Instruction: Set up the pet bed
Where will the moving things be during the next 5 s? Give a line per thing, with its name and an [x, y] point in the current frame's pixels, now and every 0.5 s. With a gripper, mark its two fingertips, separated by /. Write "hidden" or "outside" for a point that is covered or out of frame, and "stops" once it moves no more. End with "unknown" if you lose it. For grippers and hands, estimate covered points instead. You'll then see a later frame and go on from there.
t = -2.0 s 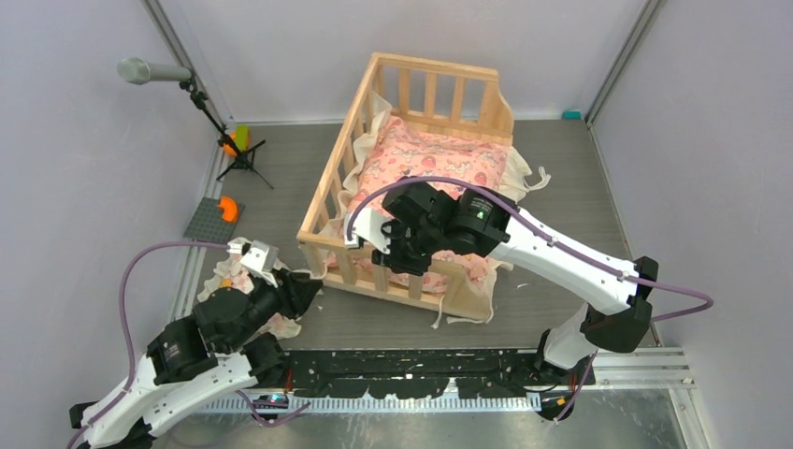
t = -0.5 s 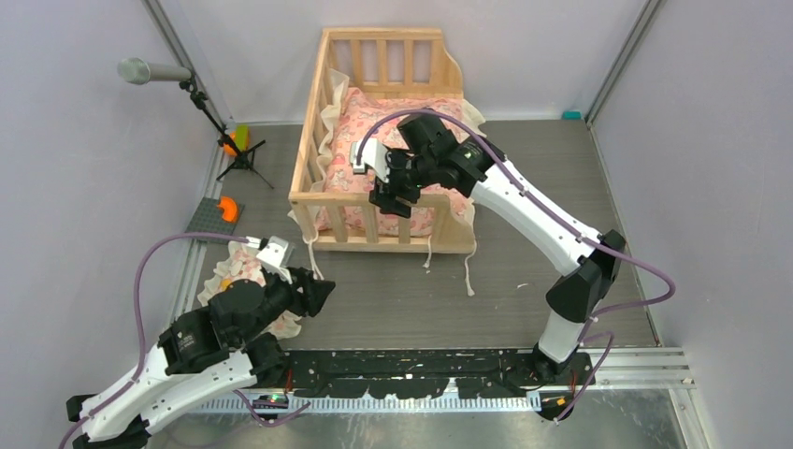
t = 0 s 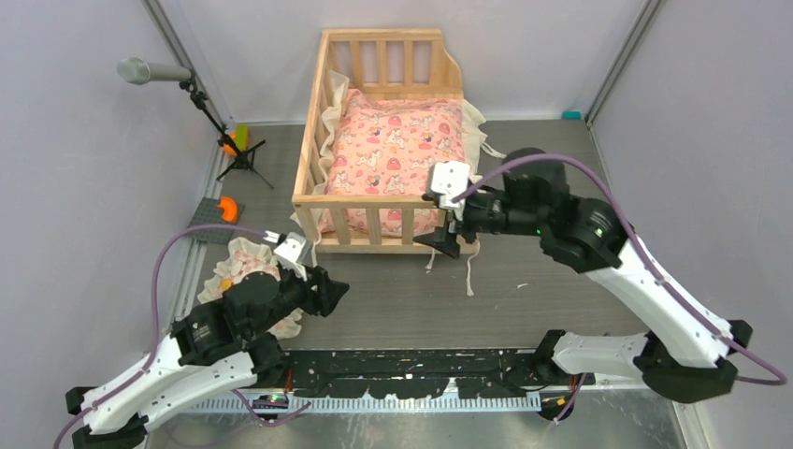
wooden pet bed frame: [384, 148] [384, 148] [384, 148] [384, 148] [384, 148] [384, 148] [383, 148] [374, 152] [365, 153] stops
pink ruffled mattress with ties: [395, 162] [395, 162] [395, 162] [395, 162] [395, 162] [395, 162] [394, 163] [387, 166] [380, 167] stops
robot's left gripper: [329, 273]/[349, 283] [375, 296]/[394, 310] [422, 278]/[448, 293] [433, 258]/[454, 265] [433, 259]/[434, 260] [402, 252]/[403, 252] [418, 254]/[419, 254] [422, 260]/[423, 261] [405, 263]/[406, 263] [399, 266]/[400, 266] [398, 266]/[399, 266]
robot's right gripper: [416, 235]/[423, 196] [460, 249]/[488, 237] [487, 269]/[516, 270] [492, 272]/[521, 275] [488, 274]/[515, 278] [485, 265]/[510, 271] [488, 238]/[502, 242] [471, 241]/[480, 242] [449, 260]/[467, 258] [447, 281]/[466, 274] [445, 269]/[454, 265]

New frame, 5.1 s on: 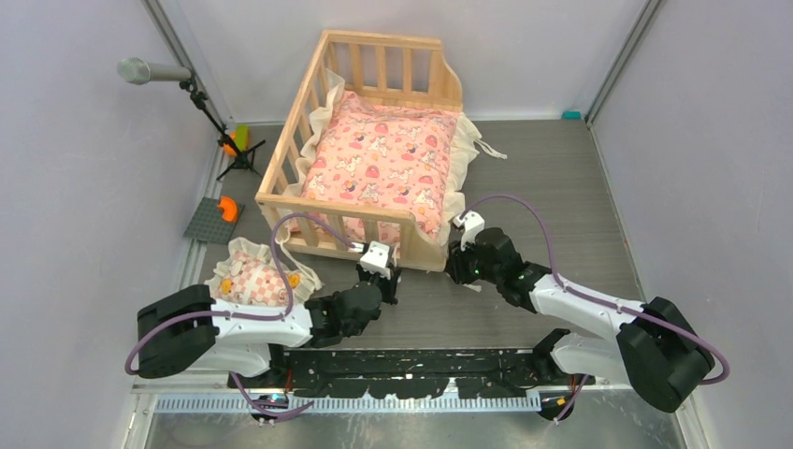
robot's left gripper: [398, 266]/[399, 266] [399, 266]/[400, 266] [396, 278]/[397, 278] [408, 284]/[409, 285] [422, 288]/[422, 288] [433, 290]/[437, 292] [429, 294]/[438, 300] [413, 292]/[432, 306] [418, 293]/[437, 307] [418, 298]/[435, 310] [422, 305]/[438, 318]
robot's right gripper: [444, 267]/[451, 264] [450, 267]/[450, 267] [446, 281]/[446, 281] [434, 279]/[434, 279] [433, 274]/[433, 274] [423, 275]/[423, 275] stops

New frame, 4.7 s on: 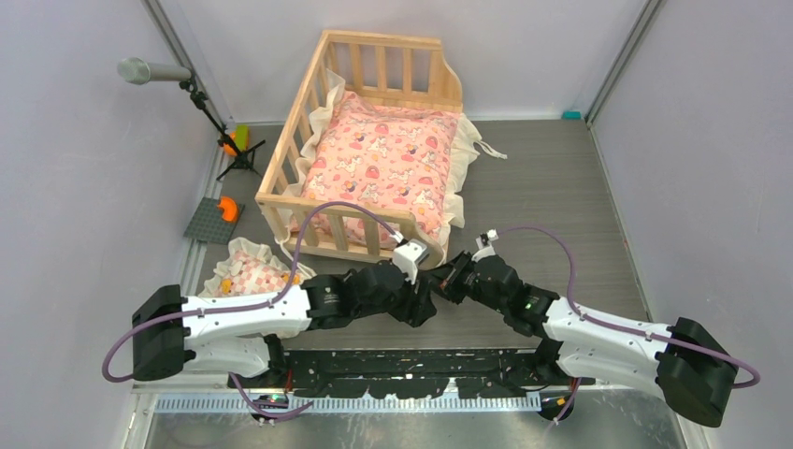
robot's left gripper: [418, 298]/[435, 310] [416, 304]/[431, 319] [382, 300]/[399, 313] [393, 286]/[412, 298] [390, 279]/[409, 289] [396, 278]/[413, 287] [404, 282]/[405, 282] [404, 285]/[405, 286] [399, 293]/[400, 294] stops
robot's right gripper: [418, 277]/[418, 277] [418, 277]/[418, 277] [417, 276]/[417, 276] [416, 276]/[416, 276] [415, 277]/[415, 277] [415, 277]/[415, 277] [417, 277]/[418, 278] [429, 276]/[436, 281] [421, 292]/[427, 291] [409, 296]/[416, 293] [405, 293]/[407, 292]

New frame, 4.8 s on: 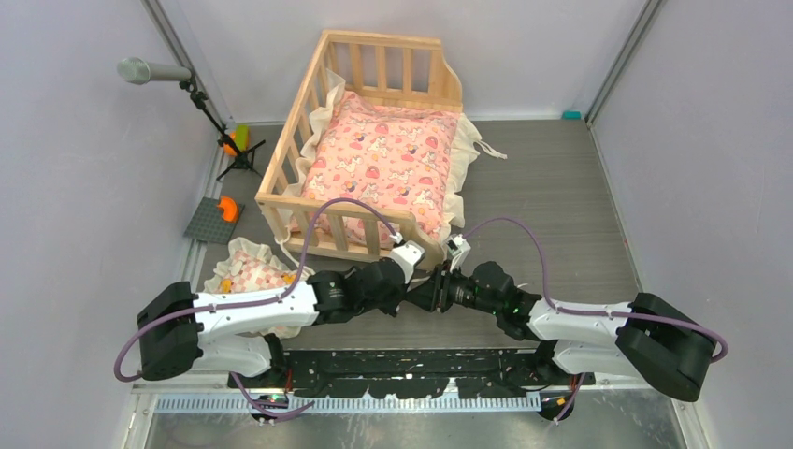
robot's left gripper: [402, 293]/[403, 294] [401, 290]/[402, 291] [406, 289]/[406, 290] [414, 278]/[415, 278] [417, 271]/[418, 272] [415, 272]/[416, 272] [416, 270]/[417, 271] [414, 277]/[415, 277] stops
robot's right gripper: [404, 295]/[409, 292] [412, 290]/[412, 290] [420, 291]/[420, 291] [419, 288]/[427, 286] [435, 271]/[445, 271] [435, 263]/[444, 266] [437, 266]/[438, 266] [442, 262]/[449, 264] [424, 291]/[433, 285] [413, 295]/[421, 287] [412, 293]/[417, 288]

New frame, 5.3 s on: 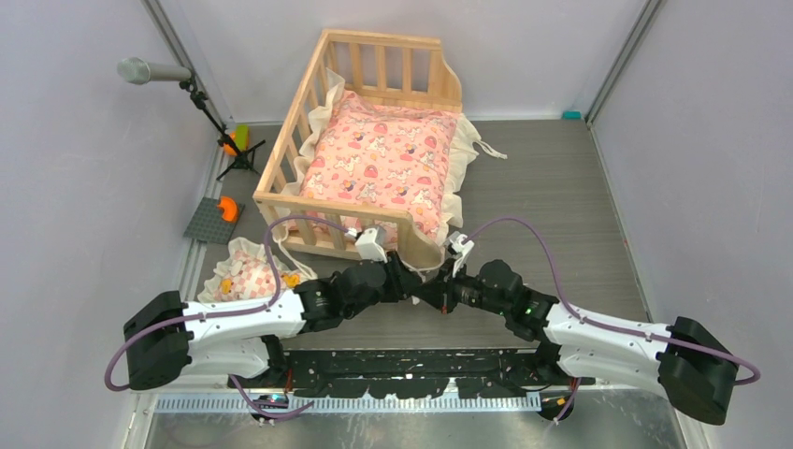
robot's left gripper: [409, 277]/[419, 277] [393, 272]/[412, 274] [388, 269]/[402, 287] [407, 273]/[410, 287] [411, 277]/[412, 289] [413, 274]/[414, 284] [416, 277]/[416, 278] [410, 276]/[411, 277] [412, 267]/[412, 268] [408, 263]/[408, 264] [408, 260]/[408, 261]
robot's right gripper: [414, 289]/[414, 289] [421, 287]/[421, 287] [419, 287]/[419, 287] [417, 292]/[417, 292] [419, 294]/[419, 294] [419, 295]/[419, 295] [419, 294]/[419, 294] [426, 288]/[432, 283] [433, 280]/[439, 276] [435, 263]/[444, 264] [430, 263]/[438, 266]

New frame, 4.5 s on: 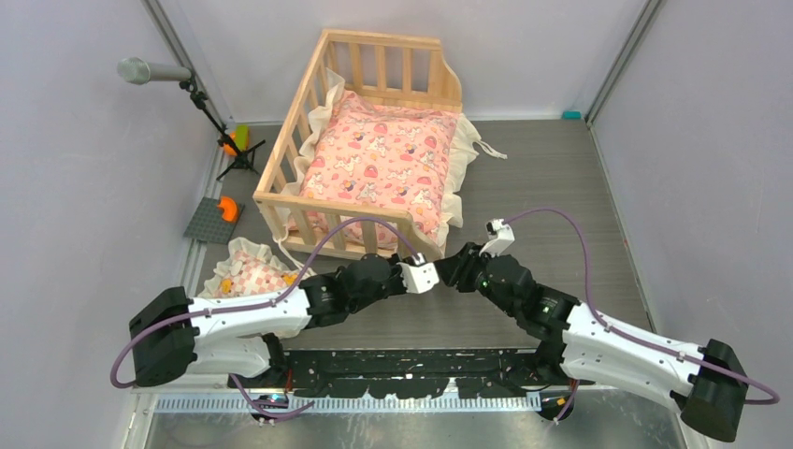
robot's right gripper: [435, 264]/[444, 264] [430, 263]/[438, 266] [434, 265]/[435, 266] [439, 264]/[439, 264] [440, 264]/[440, 264] [438, 272]/[438, 272] [435, 278]/[435, 278] [435, 276]/[435, 276] [433, 277]/[433, 277] [433, 266]/[433, 266] [436, 261]/[442, 262]

